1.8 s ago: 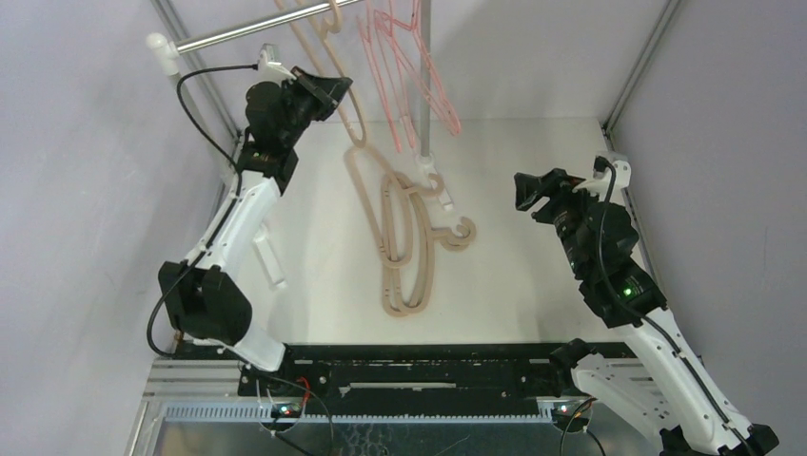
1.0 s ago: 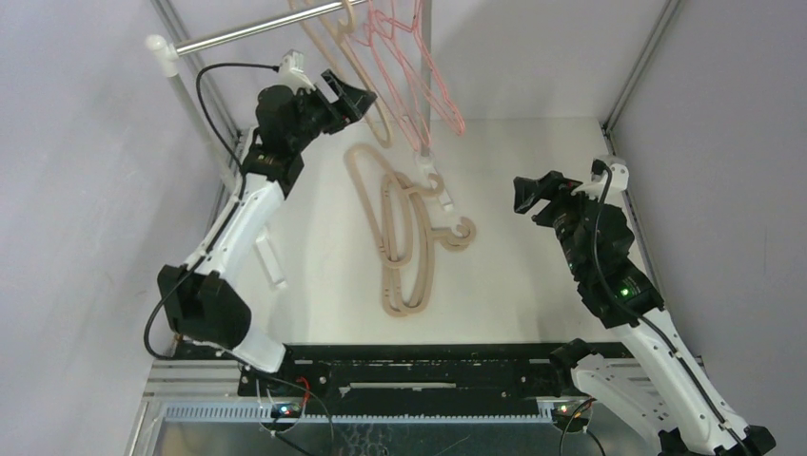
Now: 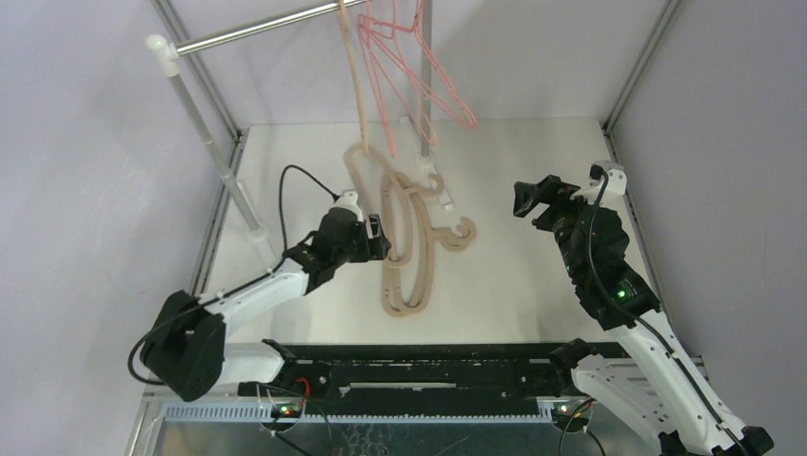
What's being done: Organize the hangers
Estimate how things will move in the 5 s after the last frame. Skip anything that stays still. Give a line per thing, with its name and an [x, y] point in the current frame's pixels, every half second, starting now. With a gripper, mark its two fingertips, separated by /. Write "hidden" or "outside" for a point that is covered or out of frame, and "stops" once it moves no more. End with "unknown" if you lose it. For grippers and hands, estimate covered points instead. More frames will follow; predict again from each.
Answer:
beige plastic hanger: [387, 202] [387, 202] [387, 202] [387, 202] [390, 201] [364, 192] [329, 182] [298, 134] [295, 80] [308, 70] [322, 61]
robot's left gripper: [363, 245]/[388, 243] [389, 216]/[413, 214] [395, 221]/[417, 220] [399, 221]/[417, 220] [407, 223]/[407, 223] [390, 223]/[390, 223] [356, 223]/[356, 223] [328, 164]/[328, 164] [327, 100]/[327, 100] [333, 83]/[333, 83] [346, 75]/[346, 75]

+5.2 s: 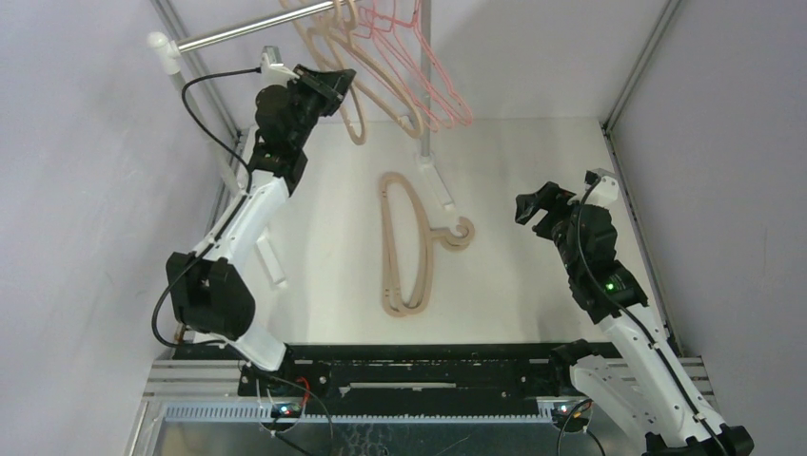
beige plastic hanger: [327, 58] [334, 69] [332, 82] [332, 83] [335, 83] [334, 83] [337, 83] [342, 83] [346, 83] stops
beige plastic hanger: [412, 241] [412, 241] [412, 241] [412, 241] [412, 241] [412, 241] [409, 242] [400, 241] [369, 238] [334, 197] [310, 145]
robot's left gripper: [351, 73]/[351, 72] [342, 106]/[356, 94] [336, 196]/[357, 189] [392, 254]/[411, 255] [424, 252]/[444, 255] [419, 259]/[434, 262] [420, 262]/[424, 263] [416, 255]/[420, 256] [381, 268]/[385, 268] [334, 230]/[338, 229] [309, 181]/[312, 179]

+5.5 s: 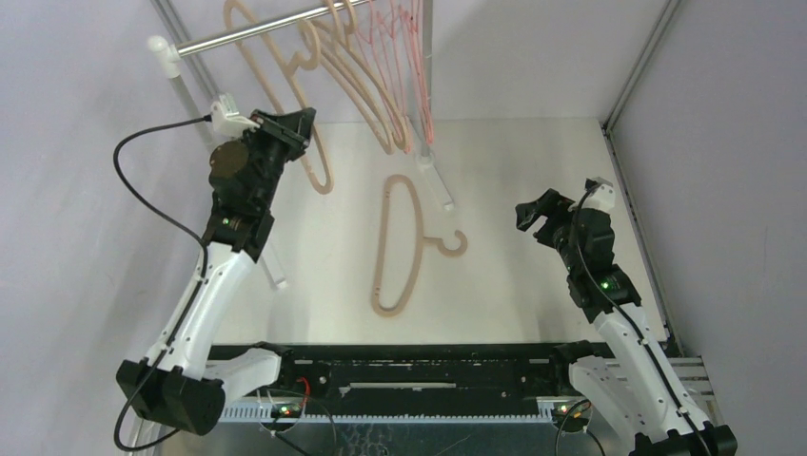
beige plastic hanger: [284, 88] [285, 76] [287, 68] [285, 68] [339, 75] [312, 82] [328, 93] [323, 79] [320, 86] [319, 88] [330, 90]
beige plastic hanger: [406, 244] [406, 244] [406, 244] [406, 244] [406, 244] [406, 244] [406, 244] [406, 244] [399, 242] [382, 236] [336, 233]
robot's left gripper: [308, 111]/[311, 109] [303, 84]/[305, 82] [309, 83]/[310, 80] [309, 84]/[311, 81] [303, 96]/[321, 83] [315, 186]/[338, 179] [367, 261]/[393, 264] [395, 271]/[418, 278] [415, 264]/[415, 264] [393, 270]/[393, 270] [349, 241]/[349, 241]

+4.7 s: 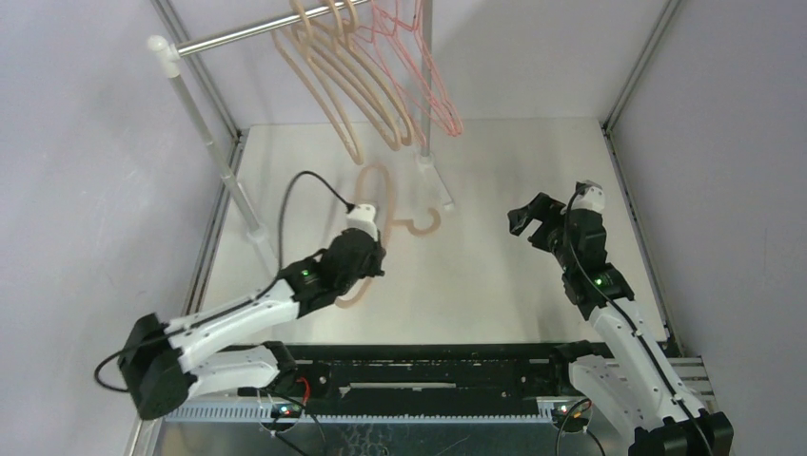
beige plastic hanger: [376, 233] [335, 234] [333, 236] [333, 236] [333, 236] [333, 236] [334, 235] [339, 231] [329, 221] [298, 209] [277, 195]
robot's left gripper: [382, 250]/[382, 250] [346, 244]/[349, 243] [331, 254]/[353, 254] [331, 248]/[354, 248] [336, 254]/[358, 254] [336, 258]/[356, 259] [340, 256]/[352, 256] [350, 255]/[350, 255] [346, 227]/[346, 227] [315, 225]/[315, 225] [296, 233]/[296, 233]

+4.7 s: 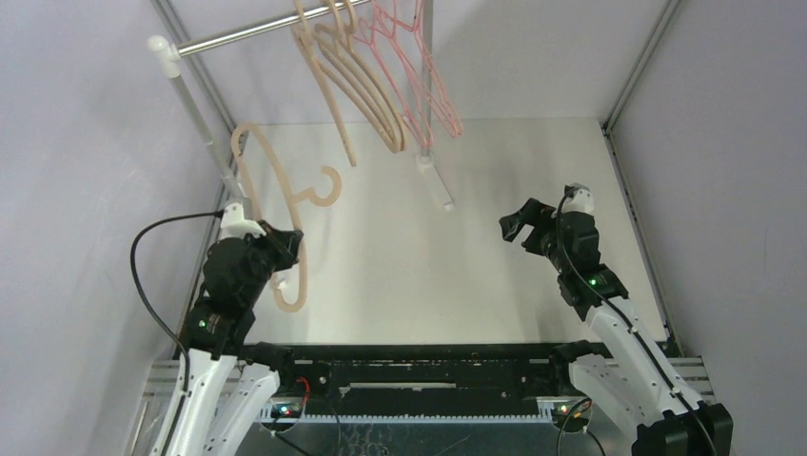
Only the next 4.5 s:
beige plastic hanger: [277, 212] [277, 181] [277, 151] [276, 121] [268, 94] [260, 74] [251, 74] [270, 87] [289, 99] [291, 95]
robot's left gripper: [299, 232]/[299, 232] [298, 216]/[298, 216] [299, 182]/[299, 182] [291, 137]/[291, 137] [280, 98]/[280, 98] [276, 86]/[276, 86] [272, 89]/[272, 89] [271, 116]/[287, 97] [311, 185]/[338, 176] [326, 230]/[356, 225]
robot's right gripper: [502, 219]/[532, 229] [500, 220]/[531, 229] [505, 213]/[536, 223] [508, 210]/[540, 221] [508, 210]/[540, 220] [509, 209]/[541, 220] [511, 213]/[544, 224] [511, 213]/[544, 224] [498, 215]/[531, 223] [484, 221]/[518, 226]

